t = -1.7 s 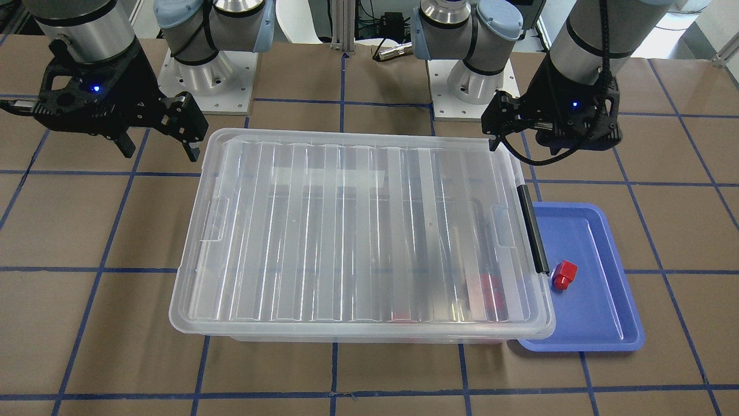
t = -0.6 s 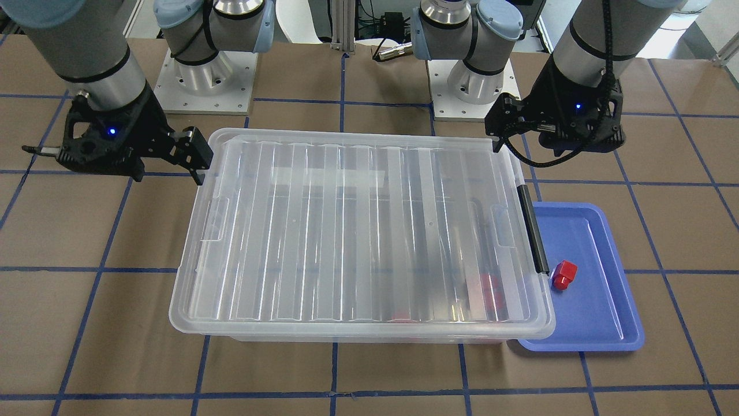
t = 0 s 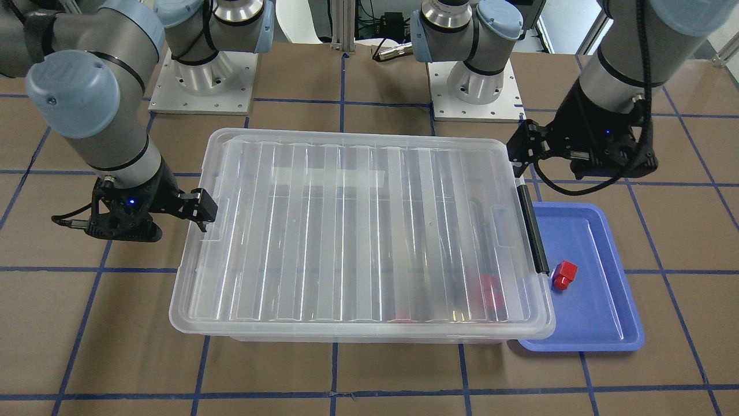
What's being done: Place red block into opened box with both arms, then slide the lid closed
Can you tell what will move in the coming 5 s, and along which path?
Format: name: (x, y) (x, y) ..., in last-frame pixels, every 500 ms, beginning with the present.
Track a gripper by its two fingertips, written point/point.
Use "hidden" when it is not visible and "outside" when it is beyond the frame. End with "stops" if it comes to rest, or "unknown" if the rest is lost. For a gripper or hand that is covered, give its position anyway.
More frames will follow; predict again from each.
red block: (565, 275) (565, 275) (565, 275) (565, 275) (565, 275) (565, 275) (565, 275) (569, 278) (575, 283) (569, 265) (563, 246)
clear ribbed plastic lid: (360, 232) (348, 232) (336, 231) (316, 230) (288, 229) (260, 227) (241, 226) (231, 225) (225, 225) stops
robot's left gripper: (572, 173)/(516, 171) (629, 198)/(575, 195) (664, 219)/(614, 211) (649, 253)/(603, 243) (620, 270)/(577, 260) (596, 273)/(557, 262) (589, 277)/(551, 264) (579, 277)/(555, 269) (578, 279)/(563, 274) (608, 271)/(590, 266) (597, 229)/(577, 227)
robot's right gripper: (204, 227)/(153, 223) (203, 229)/(151, 228) (180, 232)/(128, 231) (153, 232)/(99, 233) (124, 229)/(68, 230) (98, 226)/(41, 228) (78, 222)/(20, 225) (67, 220)/(9, 223) (64, 219)/(5, 222) (60, 218)/(1, 221) (53, 218)/outside

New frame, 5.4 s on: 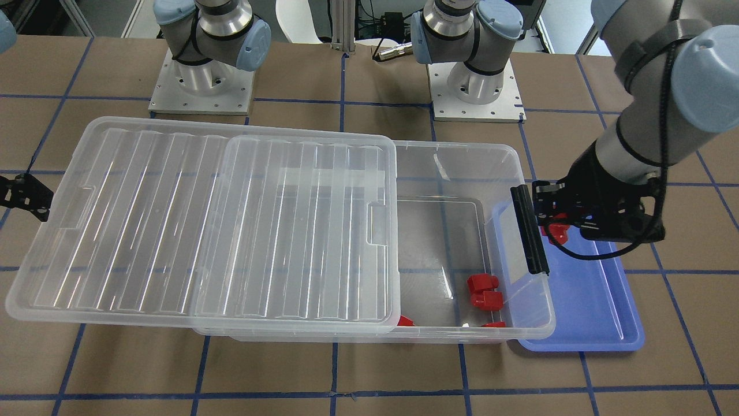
red block: (558, 230) (489, 238) (469, 239) (458, 253) (453, 259) (449, 260) stops
robot's left gripper: (535, 221)/(516, 220) (490, 229)/(473, 228) (467, 234)/(451, 233) (461, 249)/(446, 248) (456, 256)/(441, 255) (453, 258)/(438, 257) (455, 258)/(436, 257) (469, 259)/(432, 257) (486, 249)/(443, 246) (515, 220)/(465, 218) (518, 178)/(467, 175)
robot's right gripper: (35, 210)/outside (24, 146)/outside (45, 120)/outside (134, 145)/(72, 142) (179, 168)/(117, 162) (179, 169)/(117, 163) (180, 169)/(118, 163) (181, 169)/(119, 163) (181, 169)/(119, 163) (180, 169)/(118, 163) (171, 170)/(108, 165)

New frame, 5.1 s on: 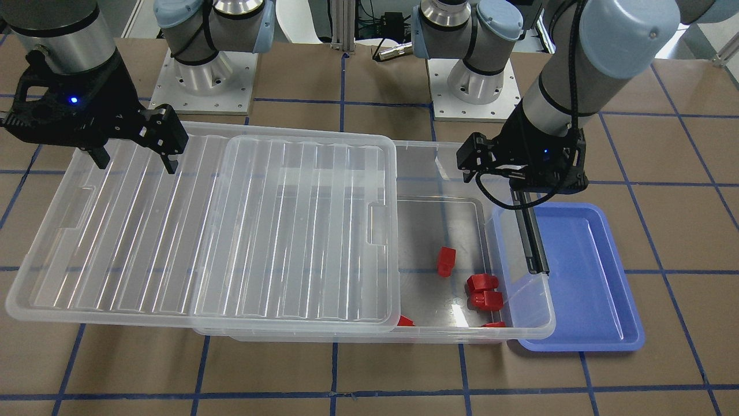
clear ribbed plastic lid: (221, 224) (221, 224) (221, 224) (221, 224) (221, 224) (221, 224) (232, 226) (251, 228) (285, 230) (318, 231) (343, 232)
robot's left gripper: (516, 169)/(464, 166) (523, 158)/(471, 155) (525, 154)/(473, 152) (523, 155)/(471, 151) (523, 155)/(471, 152) (522, 155)/(471, 152) (522, 155)/(471, 153) stops
robot's right gripper: (167, 169)/(104, 165) (132, 170)/(68, 163) (60, 164)/outside outside (11, 176)/outside (38, 192)/outside (57, 197)/(5, 198) (86, 204)/(35, 204) (118, 210)/(67, 209) (155, 216)/(105, 213) (179, 217)/(128, 214)

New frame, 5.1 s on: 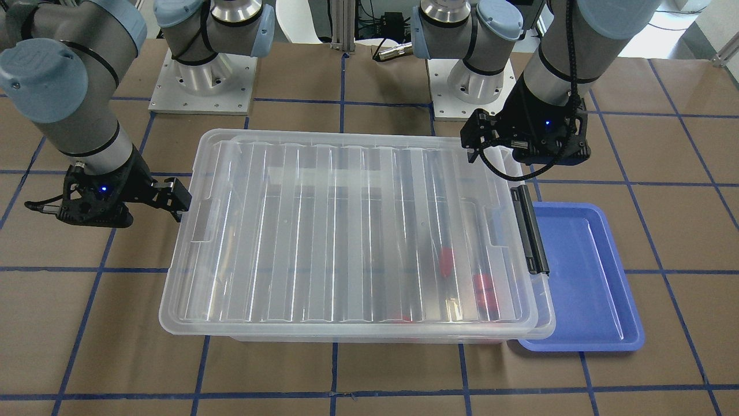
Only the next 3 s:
robot's right gripper: (180, 218)/(129, 215) (188, 219)/(136, 218) (178, 221)/(123, 220) (156, 189)/(95, 187) (152, 158)/(87, 155) (189, 160)/(129, 154) (205, 158)/(146, 154)

